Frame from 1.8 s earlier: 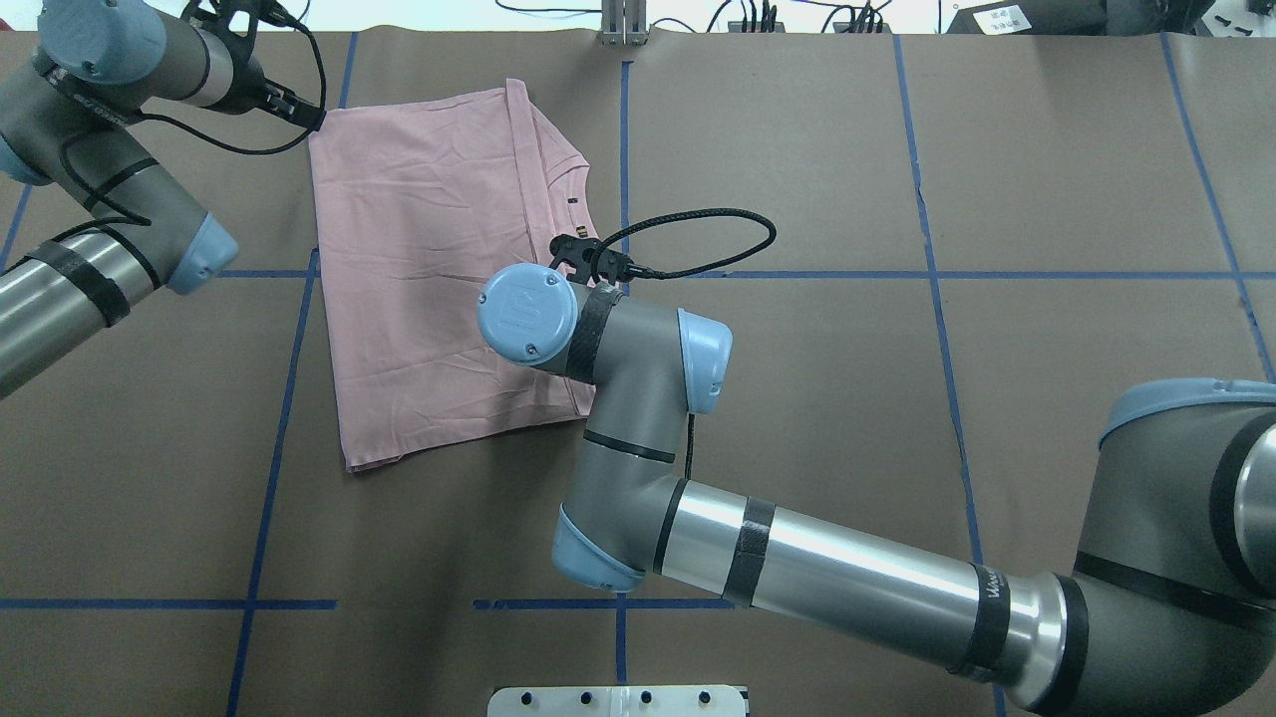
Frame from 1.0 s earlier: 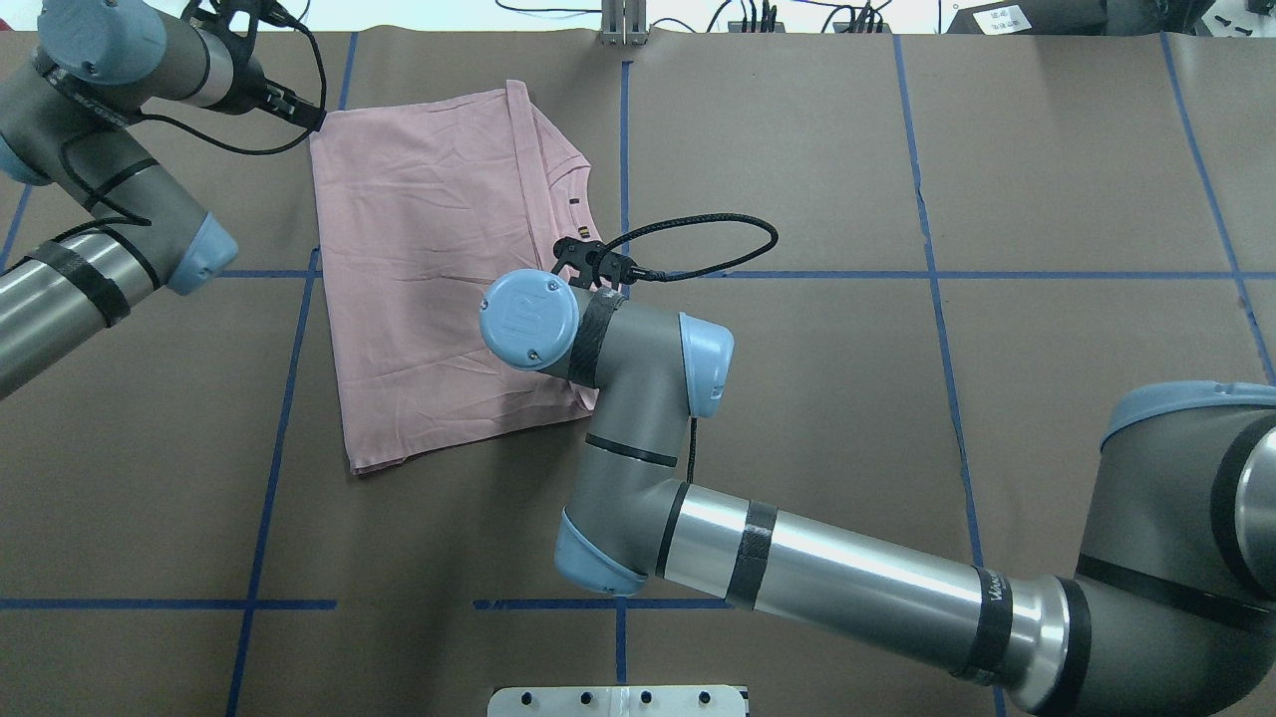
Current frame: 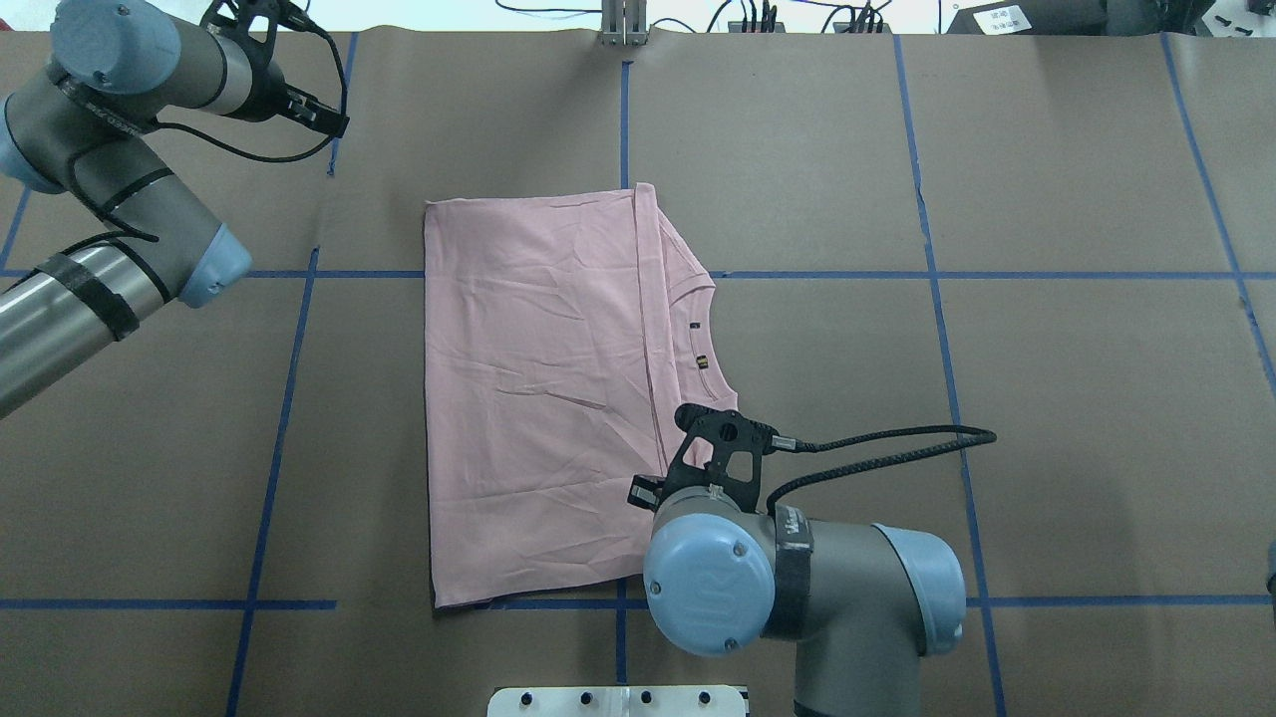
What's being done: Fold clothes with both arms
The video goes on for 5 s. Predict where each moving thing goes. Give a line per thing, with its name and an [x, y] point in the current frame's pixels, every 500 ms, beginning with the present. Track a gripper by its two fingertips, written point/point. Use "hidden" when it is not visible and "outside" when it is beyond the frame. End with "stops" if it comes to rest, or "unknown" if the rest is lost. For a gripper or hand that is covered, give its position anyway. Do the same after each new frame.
pink shirt: [570, 396] [574, 401] [578, 407] [580, 410] [580, 410] [580, 410] [580, 410] [580, 410] [585, 410] [608, 441] [618, 435]
robot's left gripper: [286, 90]/[346, 124] [328, 173]/[391, 192] [352, 387]/[424, 390] [417, 576]/[475, 559] [438, 615]/[486, 598] [440, 612]/[478, 601] [438, 611]/[473, 601] [452, 607]/[461, 605] [465, 599]/[466, 599] [459, 597]/[460, 597] [471, 556]/[472, 556]
robot's right gripper: [689, 487]/[691, 487] [698, 515]/[701, 515] [700, 509]/[703, 510] [701, 504]/[704, 504] [701, 503]/[703, 504] [702, 503]/[704, 503] [702, 502]/[704, 503] [702, 502]/[705, 503] [706, 499]/[708, 500] [748, 513]/[750, 514] [767, 528]/[770, 528]

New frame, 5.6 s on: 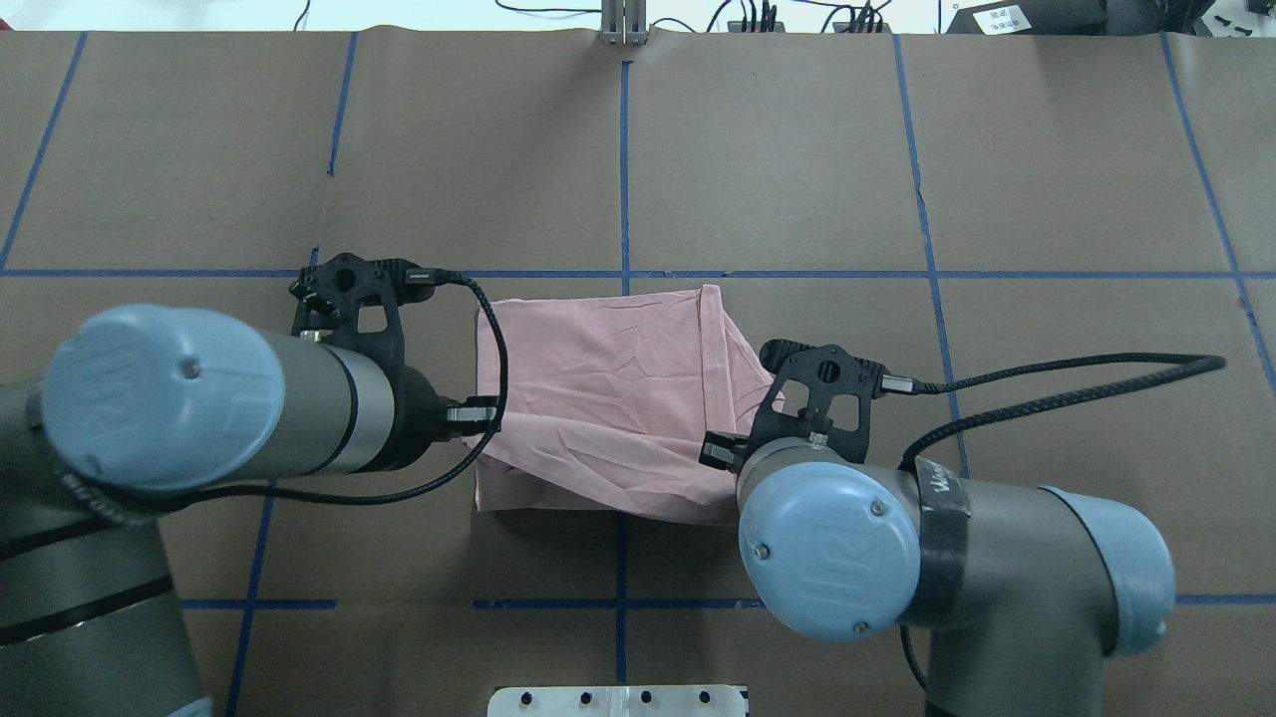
robot's left gripper: [475, 387]/[475, 387] [483, 315]/[484, 315] [451, 255]/[473, 257] [393, 230]/[462, 250] [190, 139]/[267, 187] outside outside outside outside outside outside
robot's right gripper: [752, 421]/[755, 421] [729, 336]/[730, 336] [712, 256]/[749, 262] [728, 218]/[802, 224] [928, 164]/[1007, 148] [1269, 206]/outside outside outside stops

